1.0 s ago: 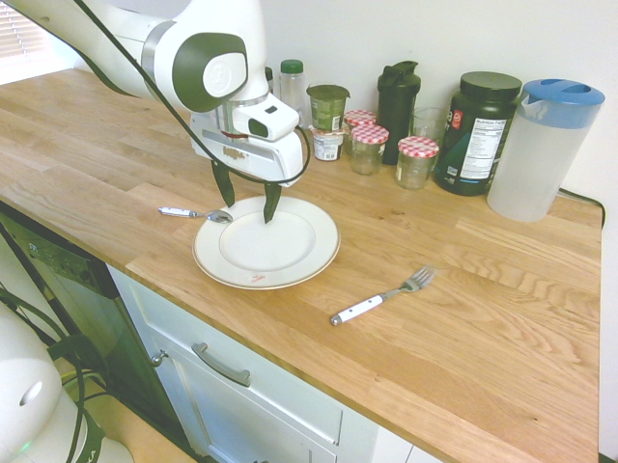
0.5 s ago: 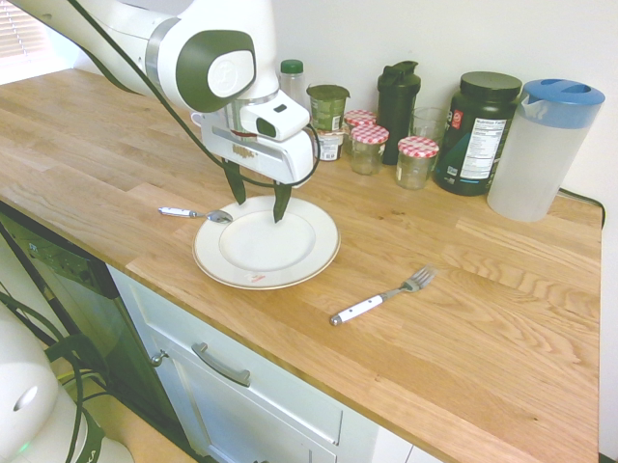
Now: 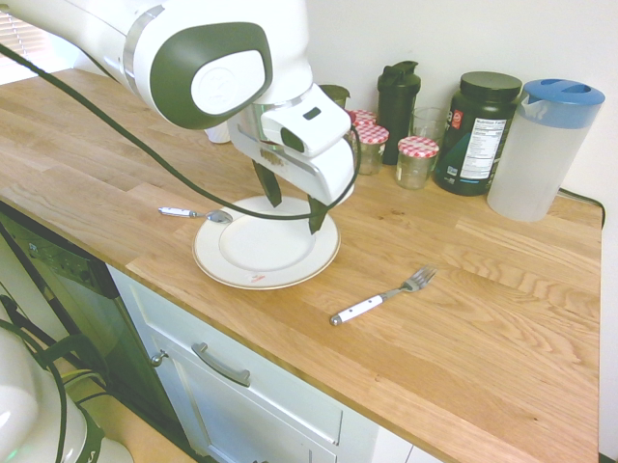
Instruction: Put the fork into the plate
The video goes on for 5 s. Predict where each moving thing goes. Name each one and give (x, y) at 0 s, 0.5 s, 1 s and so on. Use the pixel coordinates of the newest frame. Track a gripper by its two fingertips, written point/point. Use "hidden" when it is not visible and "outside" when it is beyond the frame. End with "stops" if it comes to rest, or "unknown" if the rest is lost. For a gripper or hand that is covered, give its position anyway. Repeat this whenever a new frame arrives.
fork with white handle: (383, 296) (383, 296) (383, 296) (383, 296) (383, 296) (383, 296) (382, 293) (393, 292) (379, 235) (316, 191) (288, 208)
gripper: (314, 227)/(278, 203) (354, 273)/(318, 237) (365, 318)/(337, 276) (385, 331)/(359, 285) (372, 323)/(350, 284) (361, 317)/(352, 300) (354, 305)/(352, 301) (363, 305)/(360, 301) (359, 259)/(356, 255) (286, 201)/(283, 199) (265, 218)/(262, 216)

